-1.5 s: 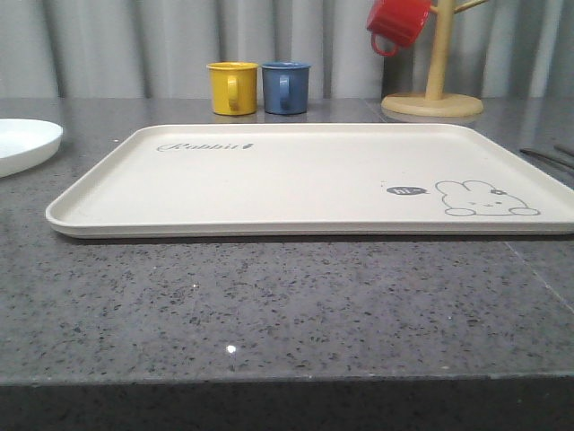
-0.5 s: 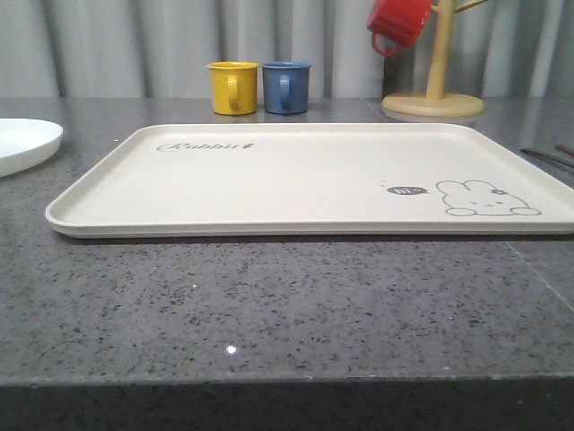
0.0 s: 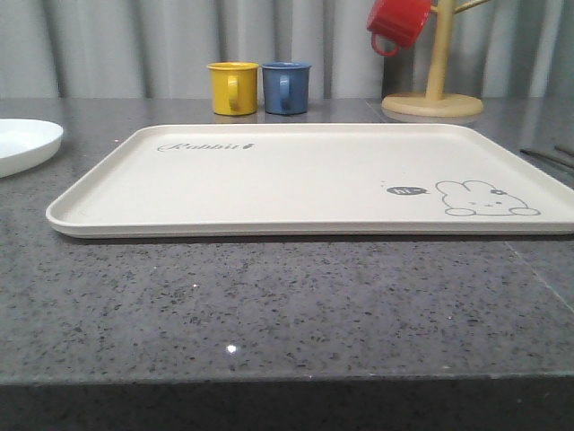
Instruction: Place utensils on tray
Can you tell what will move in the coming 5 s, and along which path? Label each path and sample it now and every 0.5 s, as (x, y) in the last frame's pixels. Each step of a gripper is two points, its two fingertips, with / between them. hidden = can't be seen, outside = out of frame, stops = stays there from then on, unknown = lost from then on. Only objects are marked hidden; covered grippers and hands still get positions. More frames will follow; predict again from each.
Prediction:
white plate: (22, 145) (22, 145) (22, 145) (22, 145) (22, 145) (22, 145) (23, 133) (27, 113) (84, 88) (149, 128) (213, 169)

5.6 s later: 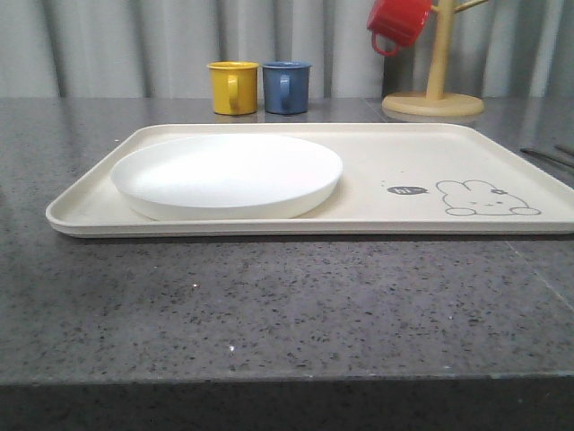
metal fork: (554, 159) (554, 159) (554, 159) (554, 159) (554, 159) (554, 159) (554, 159) (554, 159) (554, 159) (533, 127) (436, 143)
right gripper: outside outside outside outside outside outside (572, 111)/(572, 113) (570, 146)/(572, 149) (572, 174)/(572, 176) (518, 128)/(530, 131) (416, 138)/(429, 140)

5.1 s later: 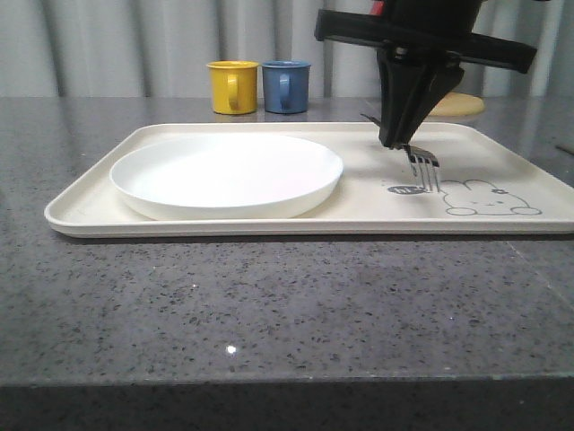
metal fork: (406, 151) (395, 171) (397, 177) stops
metal chopsticks: (566, 150) (566, 150) (566, 150) (566, 150) (566, 150) (566, 150) (566, 150) (567, 149) (522, 153) (456, 171) (450, 181)
right gripper: (387, 145)/(399, 146) (379, 150)/(400, 152) (395, 116)/(430, 117) outside outside outside outside outside outside (453, 171)/(475, 180) (491, 125)/(522, 131)

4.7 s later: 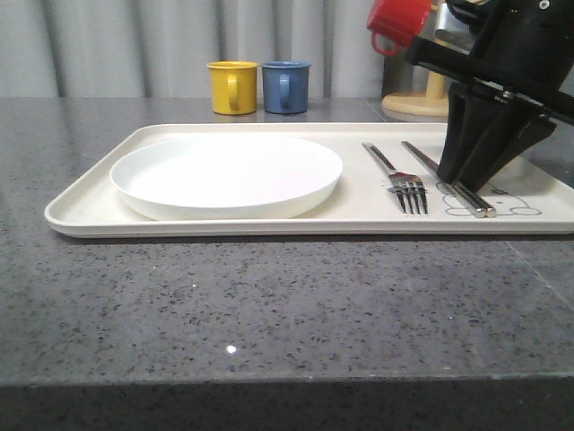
metal spoon: hidden hidden hidden hidden hidden (515, 147) (507, 168) (504, 176) stops
right gripper: (446, 180)/(469, 189) (513, 97)/(549, 101) outside outside outside (490, 122)/(509, 125) (483, 90)/(511, 92) (544, 15)/(569, 14) outside outside outside

